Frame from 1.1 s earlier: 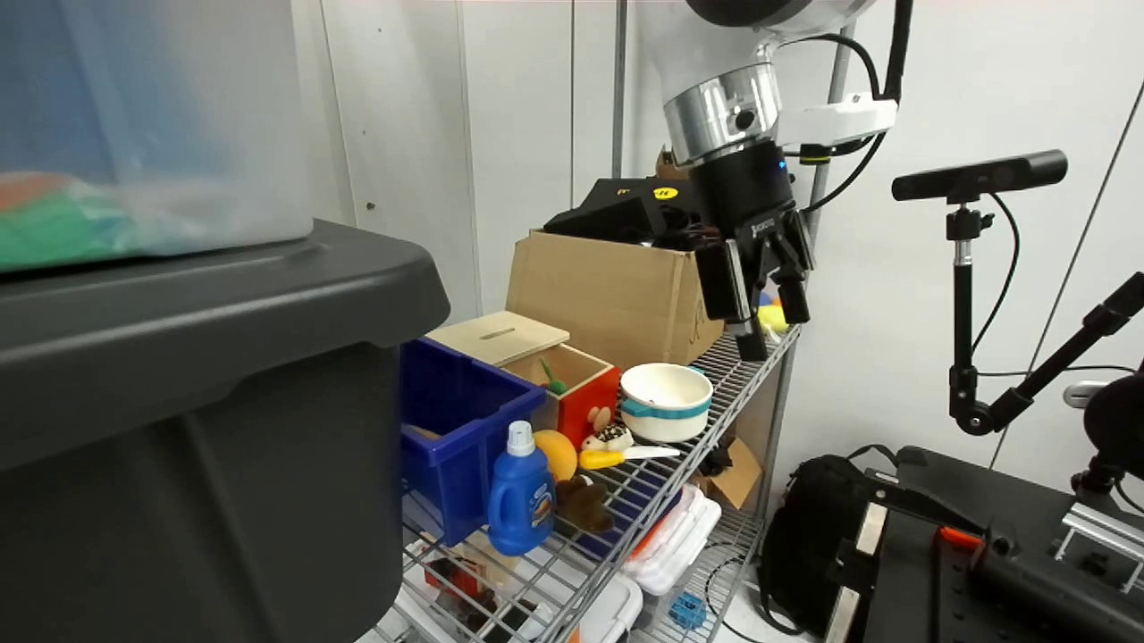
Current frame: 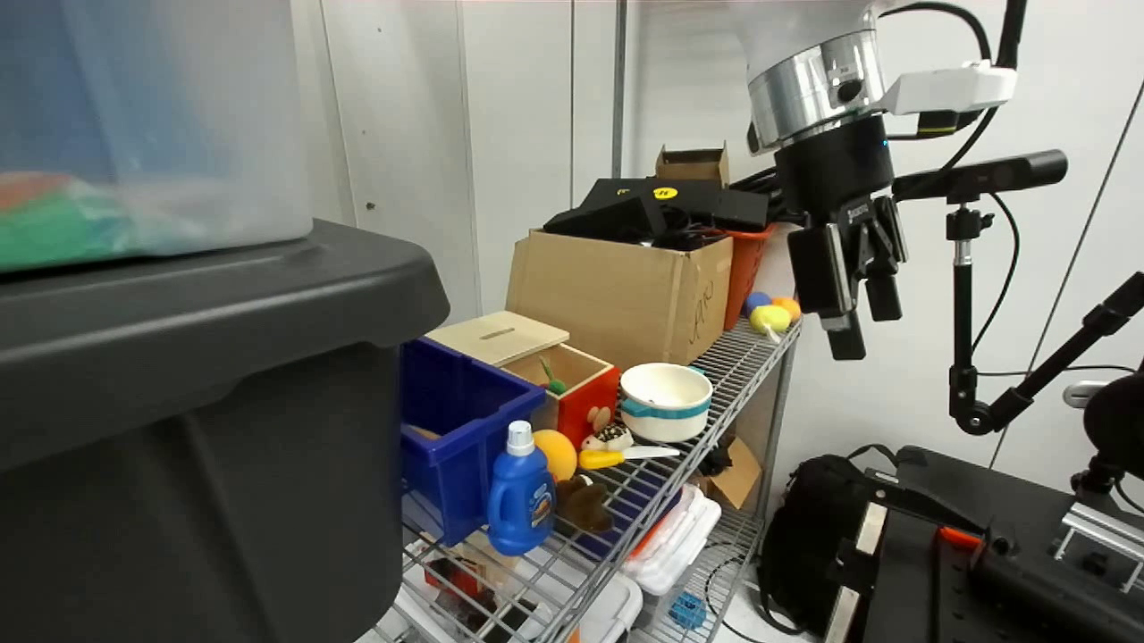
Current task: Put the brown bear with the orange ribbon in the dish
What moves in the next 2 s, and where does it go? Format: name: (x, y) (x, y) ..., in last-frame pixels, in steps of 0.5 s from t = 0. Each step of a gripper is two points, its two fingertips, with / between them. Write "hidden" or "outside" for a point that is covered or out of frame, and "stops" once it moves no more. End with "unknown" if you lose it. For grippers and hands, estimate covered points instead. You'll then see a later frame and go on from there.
gripper: (887, 320)/(852, 358) (910, 322)/(877, 360) (918, 314)/(885, 351) stops

